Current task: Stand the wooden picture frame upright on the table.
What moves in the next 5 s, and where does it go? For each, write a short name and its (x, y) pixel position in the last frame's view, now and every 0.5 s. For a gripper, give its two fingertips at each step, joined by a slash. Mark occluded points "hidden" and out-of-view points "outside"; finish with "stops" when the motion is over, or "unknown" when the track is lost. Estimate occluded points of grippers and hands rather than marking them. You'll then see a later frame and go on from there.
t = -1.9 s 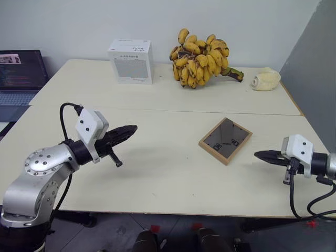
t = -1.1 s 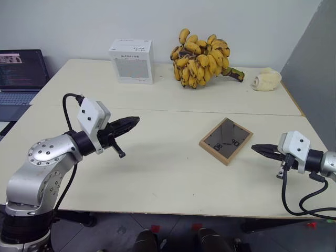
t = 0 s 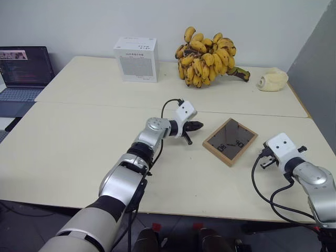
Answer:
wooden picture frame: (228, 141) (228, 141) (228, 141) (214, 139) (202, 142) (192, 146) (188, 148) (188, 148) (188, 148) (188, 148) (184, 148)
left gripper: (203, 124)/(204, 125) (207, 138)/(208, 139) (205, 138)/(206, 140) (194, 139)/(194, 140) (183, 143)/(183, 144) (171, 148)/(172, 149) (159, 150)/(159, 151) (158, 158)/(157, 160) (165, 159)/(162, 161) (173, 154)/(168, 157) (175, 148)/(169, 155)
right gripper: (263, 144)/(265, 143) (253, 140)/(255, 139) (247, 148)/(249, 146) (229, 143)/(230, 142) (218, 143)/(220, 141) (209, 144)/(210, 142) (206, 144)/(207, 142) (205, 144)/(207, 142) (205, 145)/(206, 143) (204, 145)/(205, 143) (201, 145)/(202, 143)

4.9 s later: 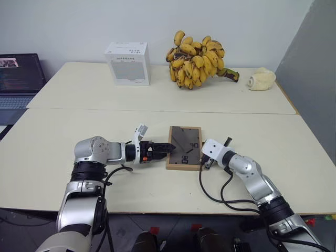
wooden picture frame: (184, 148) (183, 149) (186, 149) (182, 148) (178, 147) (179, 144) (178, 132) (182, 104) (185, 99) (188, 93) (191, 90)
left gripper: (176, 148)/(170, 154) (171, 152)/(166, 158) (174, 154)/(169, 159) (174, 155)/(170, 159) (175, 156)/(171, 159) (175, 154)/(172, 156) (174, 145)/(172, 147) (175, 126)/(172, 128) (177, 121)/(174, 123) (178, 115)/(176, 118) (181, 112)/(178, 114)
right gripper: (201, 145)/(202, 143) (198, 145)/(200, 143) (202, 150)/(203, 149) (198, 149)/(199, 147) (194, 148)/(195, 146) (194, 147)/(195, 145) (215, 146)/(218, 142) (207, 91)/(219, 81) (197, 92)/(212, 82) (187, 93)/(205, 83) (183, 91)/(204, 82)

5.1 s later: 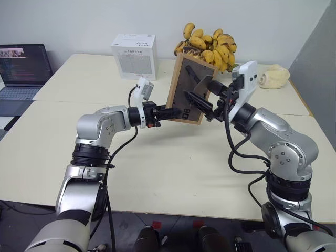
wooden picture frame: (192, 89) (192, 90) (183, 114) (182, 117) (181, 120) (180, 121) (181, 120) (182, 118) (181, 123) (175, 126) (170, 122)
left gripper: (182, 111)/(179, 114) (182, 112)/(180, 114) (175, 132)/(172, 134) (173, 135)/(170, 136) (171, 137)/(169, 139) (171, 138)/(168, 139) (172, 138)/(169, 139) (172, 136)/(169, 138) (175, 133)/(169, 141) (140, 117)/(150, 129) (126, 128)/(139, 139)
right gripper: (183, 91)/(204, 82) (197, 112)/(215, 95) (221, 125)/(226, 106) (211, 122)/(215, 104) (201, 120)/(204, 102) (196, 118)/(199, 102) (197, 111)/(198, 104) (197, 106)/(198, 102) (194, 109)/(195, 106) (188, 114)/(189, 110) (180, 122)/(178, 123)

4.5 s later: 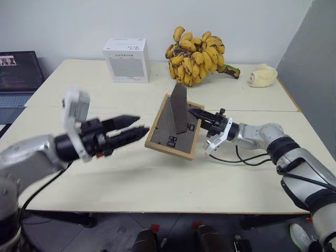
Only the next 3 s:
wooden picture frame: (175, 126) (170, 122) (164, 118) (157, 128) (154, 136) stops
left gripper: (140, 117)/(150, 129) (126, 128)/(139, 139) (113, 139)/(128, 150) (103, 150)/(120, 160) (107, 148)/(124, 160) (121, 138)/(135, 149) (128, 130)/(141, 142)
right gripper: (188, 114)/(189, 110) (180, 122)/(178, 123) (171, 130)/(168, 135) (165, 143)/(161, 149) (164, 148)/(160, 159) (190, 136)/(187, 155) (207, 119)/(202, 141)

